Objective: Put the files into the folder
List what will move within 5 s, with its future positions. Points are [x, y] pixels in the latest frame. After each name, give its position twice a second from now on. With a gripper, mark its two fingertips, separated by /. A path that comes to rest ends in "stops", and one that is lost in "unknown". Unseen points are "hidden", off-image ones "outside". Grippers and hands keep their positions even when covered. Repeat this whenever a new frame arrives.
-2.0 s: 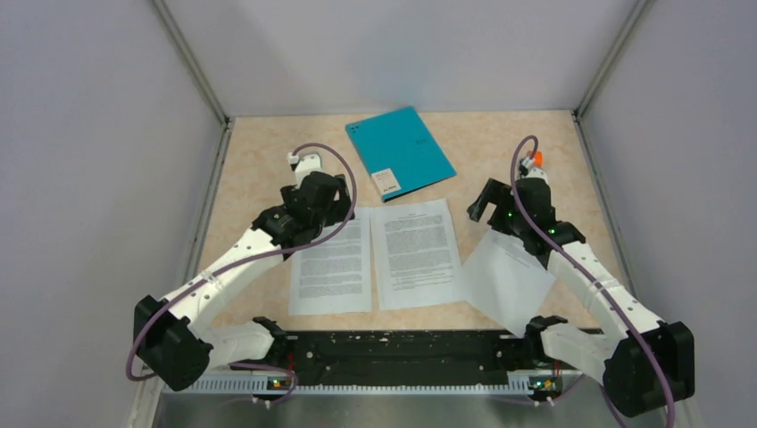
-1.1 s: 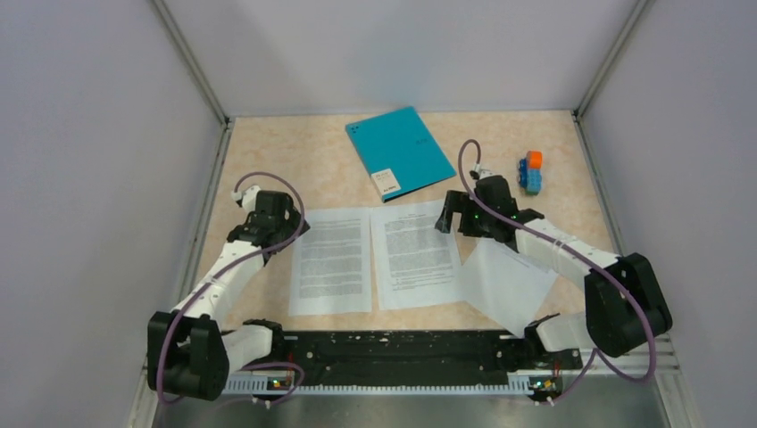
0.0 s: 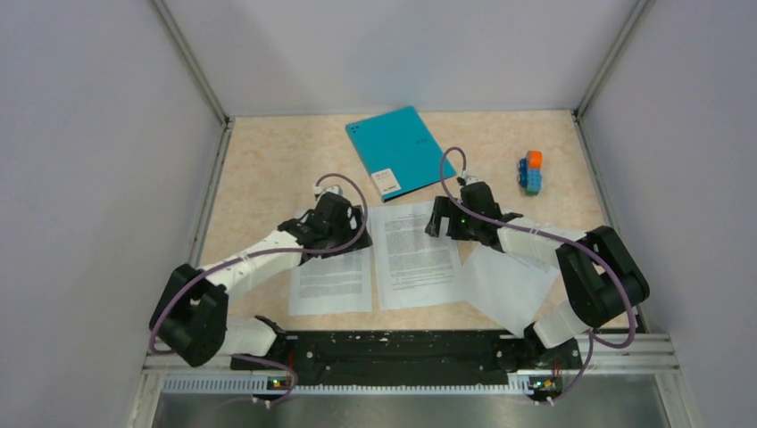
printed paper sheet: [330, 260] [330, 260] [332, 261] [320, 262] [307, 262] stops
printed paper sheet: [416, 254] [416, 254] [416, 254] [416, 254] [416, 254] [415, 255] [414, 255] [411, 256] [398, 234] [396, 210] [394, 201]
robot's left gripper: [342, 249]/[369, 241] [369, 259]/[394, 255] [369, 257]/[393, 254] [343, 256]/[367, 255] [364, 248]/[393, 245] [371, 253]/[395, 249] [377, 250]/[395, 247] [389, 245]/[397, 244] [391, 227]/[391, 227] [378, 197]/[378, 197] [376, 193]/[376, 193]
robot's right gripper: [426, 230]/[455, 233] [427, 230]/[455, 233] [427, 230]/[455, 233] [427, 231]/[455, 234] [427, 232]/[456, 234] [425, 234]/[453, 237] [418, 236]/[443, 239] [413, 240]/[437, 242] [419, 238]/[441, 239] [417, 211]/[428, 204] [410, 201]/[414, 194]

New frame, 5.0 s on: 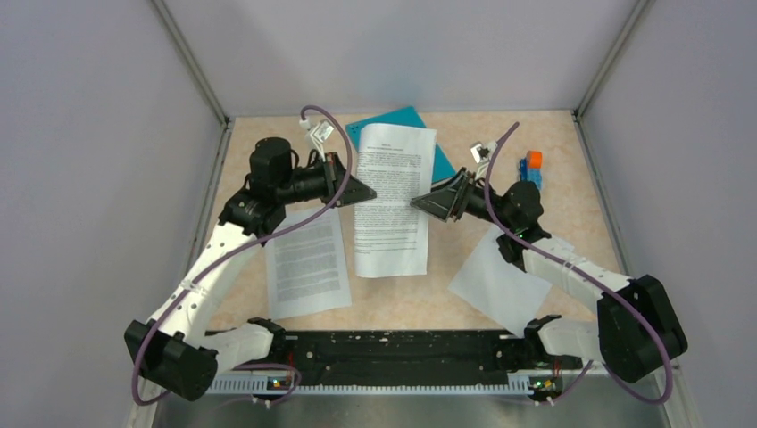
printed paper sheet: [394, 201] [386, 200] [325, 195] [291, 234] [308, 257] stops
mostly blank paper sheet: [511, 271] [511, 271] [511, 271] [511, 271] [511, 271] [511, 271] [511, 271] [511, 271] [496, 267] [464, 257] [457, 251]
robot's left gripper: [375, 193]/[375, 193] [352, 198]/[362, 196] [239, 186]/[275, 170] [222, 179]/[258, 161] [240, 192]/[275, 177] [254, 190]/[288, 177] [361, 206]/[390, 204] [445, 232]/[470, 238] [440, 240]/[465, 246] [428, 236]/[455, 239] [433, 239]/[453, 239]
robot's right gripper: [411, 200]/[414, 195] [396, 194]/[396, 194] [311, 192]/[311, 192] [297, 223]/[297, 223] [322, 246]/[322, 246] [321, 234]/[342, 235] [431, 219]/[461, 230] [523, 247]/[546, 275] [532, 247]/[547, 278] [480, 235]/[498, 259] [467, 232]/[486, 254]

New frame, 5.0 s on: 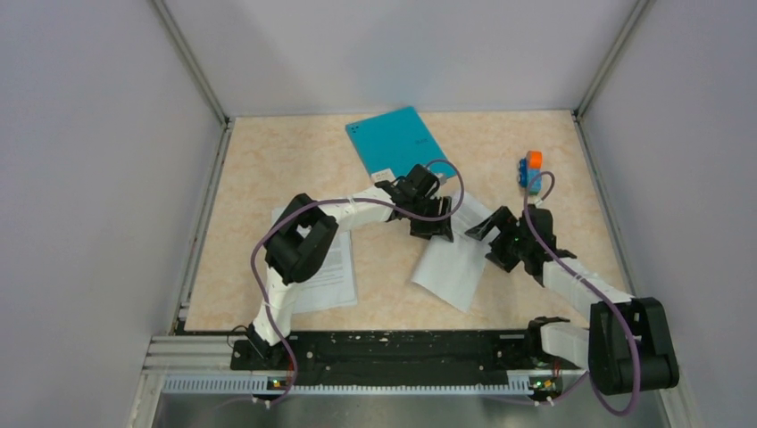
mostly blank paper sheet: [457, 251] [444, 233] [419, 189] [407, 185] [396, 184] [363, 180] [291, 210] [313, 239] [312, 246] [311, 249] [309, 253]
robot's left gripper: [434, 239]/[452, 239] [435, 222]/[440, 222] [403, 184]/[408, 183] [382, 177]/[385, 175] [375, 184]/[379, 181] [264, 185]/[298, 171] [218, 176]/[256, 156] [252, 196]/[286, 183] [257, 194]/[291, 181] [261, 198]/[294, 185] [264, 198]/[297, 185]
robot's right gripper: [467, 232]/[485, 254] [464, 216]/[484, 232] [440, 189]/[451, 197] [417, 173]/[422, 175] [404, 177]/[404, 177] [340, 167]/[340, 167] [289, 201]/[290, 201] [327, 225]/[327, 225] [325, 233]/[325, 233] [324, 236]/[324, 236] [321, 241]/[322, 241]

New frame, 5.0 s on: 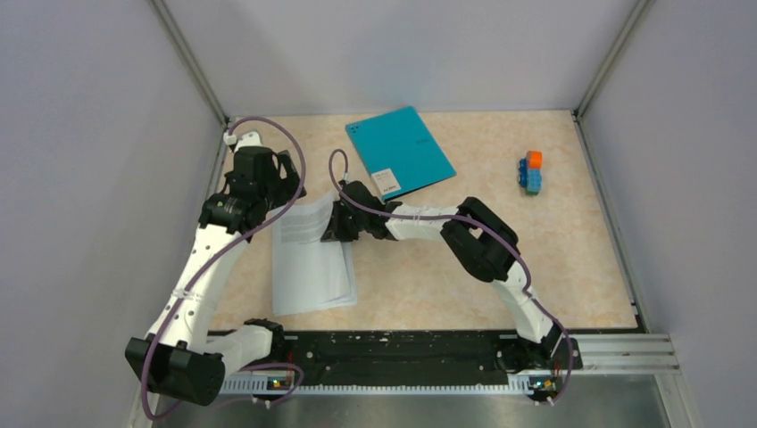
teal folder with black interior: [400, 154] [400, 154] [400, 154] [400, 154] [400, 154] [401, 154] [407, 160] [418, 179] [431, 205] [438, 214] [438, 214]
robot's left gripper: [264, 198]/[297, 185] [270, 196]/[303, 183] [314, 175]/[340, 161] [335, 126]/[357, 112] [333, 118]/[349, 100] [349, 122]/[361, 104] [354, 128]/[367, 112] [365, 143]/[379, 130] [379, 178]/[392, 170] [378, 190]/[389, 183] [378, 190]/[389, 183]
robot's right gripper: [321, 241]/[322, 241] [320, 234]/[341, 237] [375, 200]/[398, 204] [404, 137]/[427, 141] [409, 138]/[430, 143] [414, 138]/[435, 144] [418, 151]/[439, 158] [414, 183]/[436, 190] [430, 214]/[454, 224] [450, 249]/[467, 267] [448, 250]/[458, 268]

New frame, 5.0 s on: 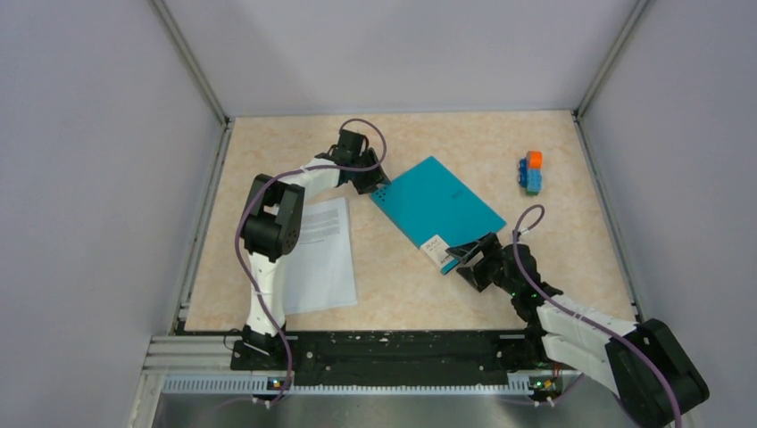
teal folder with black interior: [438, 214] [437, 214] [436, 214] [435, 211] [435, 202] [435, 200] [439, 205] [442, 209] [438, 214] [432, 221] [431, 230]
robot's left gripper: [378, 190]/[389, 183] [377, 190]/[389, 184] [376, 191]/[387, 185] [372, 190]/[387, 183] [365, 176]/[386, 163] [364, 160]/[386, 142] [363, 163]/[385, 146] [357, 155]/[378, 139] [354, 169]/[372, 161] [358, 178]/[363, 177] [368, 182]/[369, 181]
robot's right gripper: [448, 249]/[457, 267] [452, 245]/[458, 261] [449, 241]/[454, 255] [447, 250]/[447, 251] [447, 237]/[447, 237] [445, 239]/[445, 239] [429, 252]/[429, 252] [426, 254]/[426, 254] [418, 255]/[418, 255] [381, 275]/[406, 257] [384, 244]/[417, 228]

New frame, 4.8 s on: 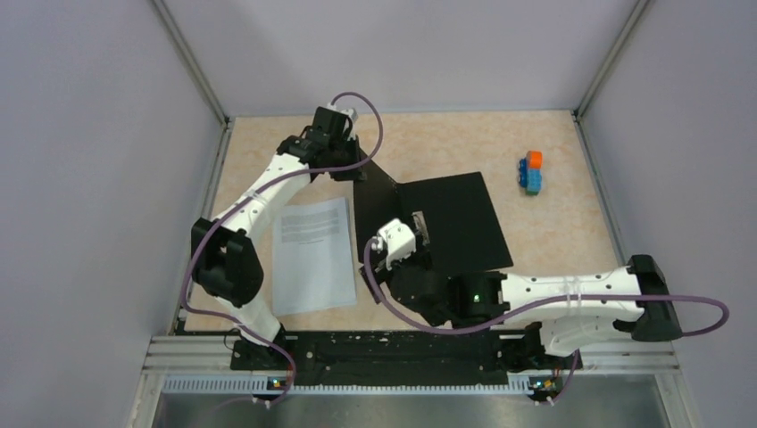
teal folder with black interior: [431, 222] [431, 247] [442, 251] [449, 246] stops
robot's left gripper: [363, 178]/[365, 178] [372, 193]/[376, 193] [369, 209]/[372, 208] [374, 205]/[381, 203] [349, 193]/[368, 190] [374, 248]/[375, 248] stops
robot's right gripper: [368, 268]/[398, 247] [424, 227]/[457, 222] [436, 235]/[466, 234] [444, 230]/[473, 231] [448, 230]/[473, 230] [456, 248]/[465, 248] [455, 260]/[459, 260] [454, 262]/[456, 261] [455, 261]/[456, 261] [458, 260]/[458, 260] [469, 263]/[469, 263]

